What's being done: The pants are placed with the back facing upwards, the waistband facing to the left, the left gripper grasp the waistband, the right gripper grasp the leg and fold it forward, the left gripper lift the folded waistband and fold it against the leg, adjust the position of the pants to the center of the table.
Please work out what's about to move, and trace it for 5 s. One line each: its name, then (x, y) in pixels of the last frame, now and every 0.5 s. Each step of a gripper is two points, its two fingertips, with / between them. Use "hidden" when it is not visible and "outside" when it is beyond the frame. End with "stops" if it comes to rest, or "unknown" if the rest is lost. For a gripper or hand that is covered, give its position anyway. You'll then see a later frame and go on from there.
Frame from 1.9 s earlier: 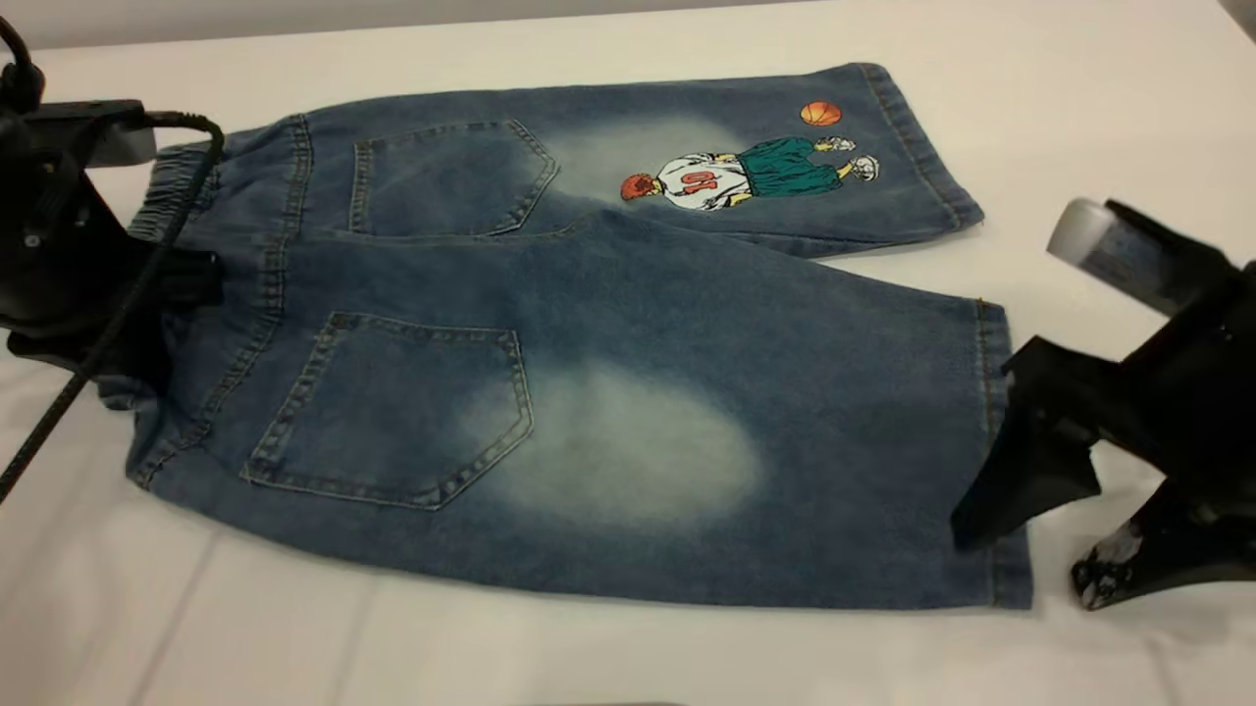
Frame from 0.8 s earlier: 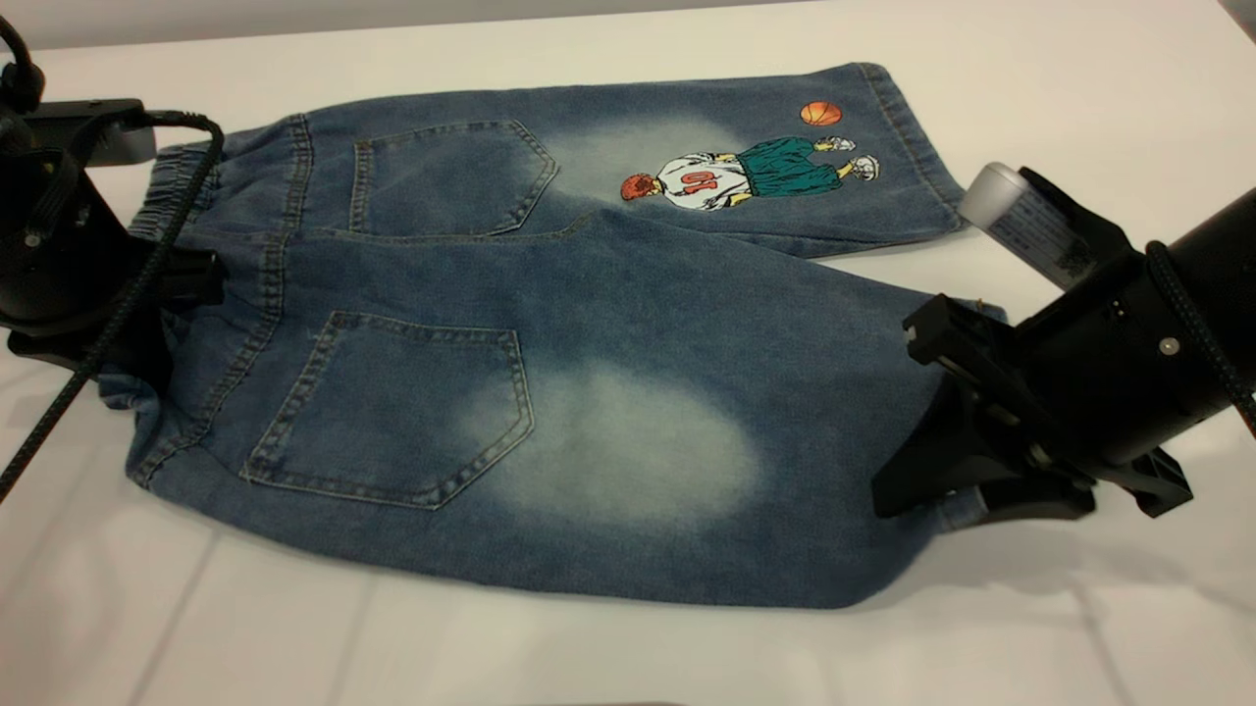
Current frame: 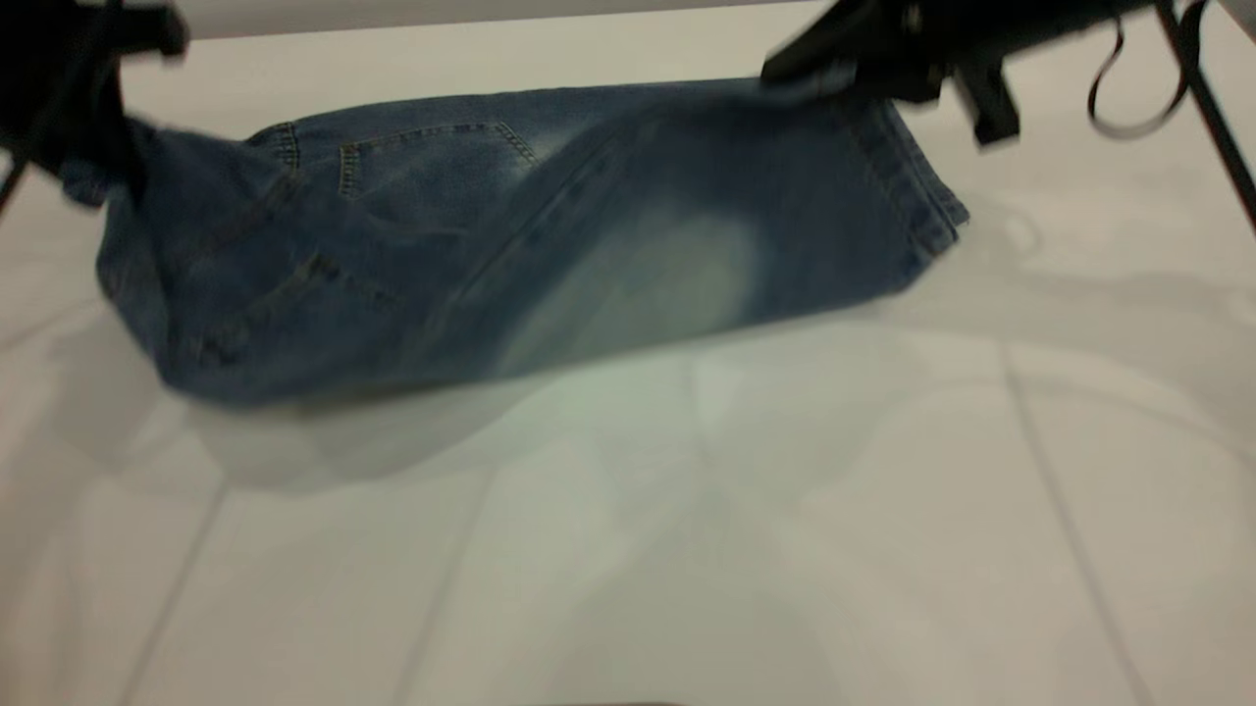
blue denim pants: (514, 235) (540, 163) (548, 153) (549, 157) (549, 158) (549, 158) (555, 158) (572, 154) (565, 147) (564, 145) (610, 155)
left black gripper: (143, 184)/(128, 194) (201, 129)/(186, 140) (248, 96)/(223, 137) (269, 92)/(229, 153) (250, 130)/(187, 181) (230, 168)/(146, 209) (223, 184)/(141, 213) (247, 151)/(212, 169) outside outside outside
right black gripper: (763, 73)/(781, 84) (778, 12)/(794, 24) (799, 2)/(821, 32) (811, 3)/(835, 46) (807, 2)/(820, 38) (803, 1)/(805, 31) (756, 4)/(765, 35) (615, 18)/(673, 65) (473, 105)/(557, 150) outside outside

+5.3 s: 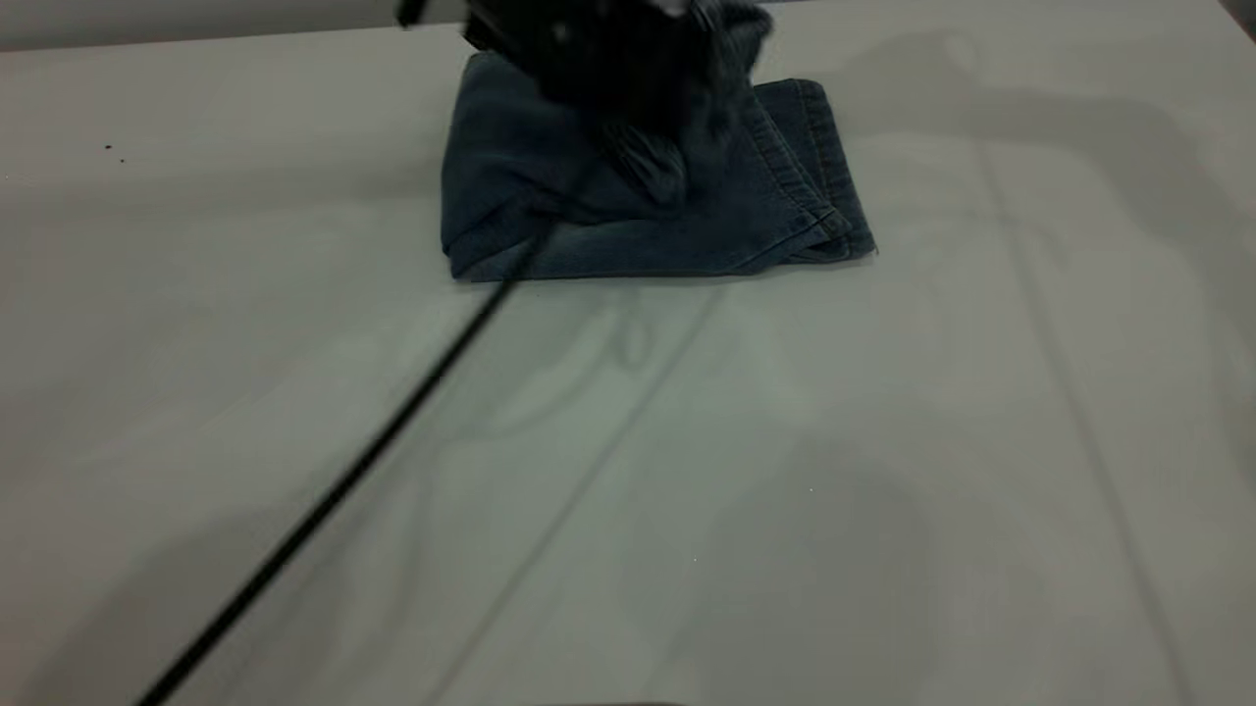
blue denim pants: (652, 161) (652, 162) (653, 169) (654, 169) (638, 180) (618, 192) stops
left black gripper: (685, 137)/(671, 145) (697, 112)/(661, 118) outside outside outside outside outside outside outside outside outside

